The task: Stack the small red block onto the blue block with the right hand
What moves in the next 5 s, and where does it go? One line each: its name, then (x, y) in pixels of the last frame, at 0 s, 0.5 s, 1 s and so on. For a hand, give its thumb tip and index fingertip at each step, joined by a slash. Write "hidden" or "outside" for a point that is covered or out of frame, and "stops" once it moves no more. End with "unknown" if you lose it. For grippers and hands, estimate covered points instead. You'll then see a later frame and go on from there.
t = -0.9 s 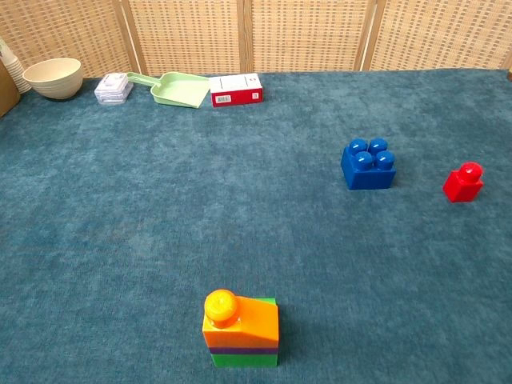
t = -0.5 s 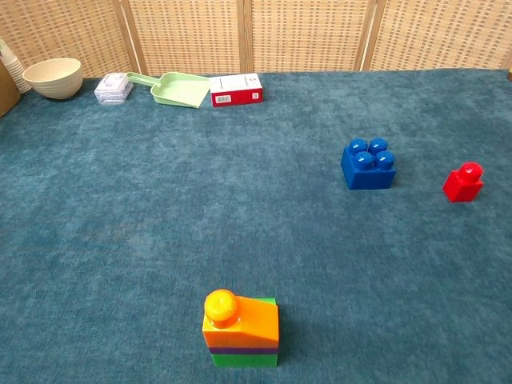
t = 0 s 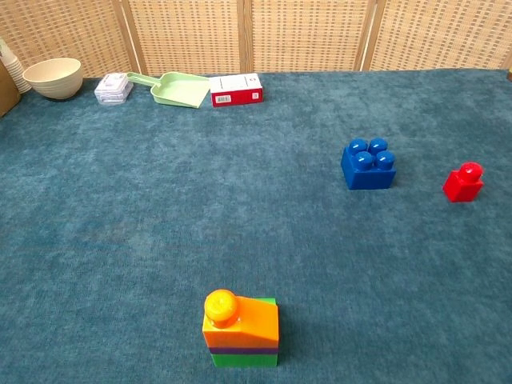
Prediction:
small red block: (463, 182) (463, 182) (463, 182) (463, 182) (463, 182) (463, 182) (462, 182) (460, 184) (454, 178) (434, 158) (412, 147)
five-fingered robot hand: outside (507, 170)/(472, 121) (487, 176)/(456, 131) (478, 187)/(451, 150) (476, 195)/(453, 160) (471, 197)/(454, 169) (467, 195)/(455, 170) (464, 198)/(455, 172) (457, 191)/(450, 165) (438, 172)/(429, 143) (418, 162)/(406, 133)

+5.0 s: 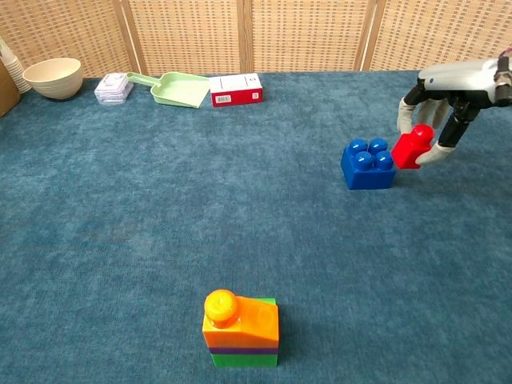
small red block: (412, 147) (406, 142) (402, 144) (398, 145) (396, 146) (399, 145) (402, 146) (402, 149) (402, 152) (401, 150) (405, 149)
blue four-stud block: (368, 165) (368, 165) (369, 165) (369, 166) (369, 166) (372, 166) (375, 166) (376, 166) (378, 166) (378, 164) (382, 166)
five-fingered robot hand: (418, 162)/(406, 133) (413, 156)/(400, 130) (407, 157)/(396, 132) (404, 159)/(393, 134) (402, 159)/(390, 134) (406, 159)/(394, 134) (409, 160)/(396, 136) (409, 163)/(396, 138) (409, 165)/(394, 141) (407, 165)/(392, 139) (413, 158)/(393, 118)

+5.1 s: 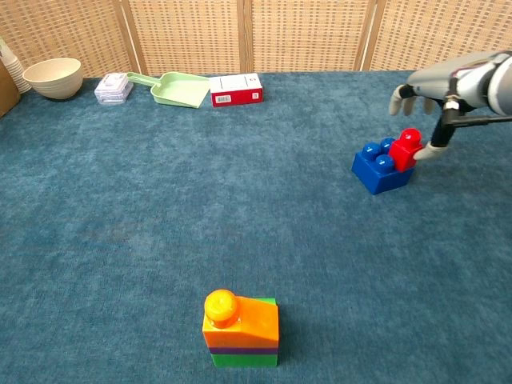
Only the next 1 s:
five-fingered robot hand: (415, 157)/(393, 113) (426, 139)/(414, 99) (452, 96)/(450, 62)

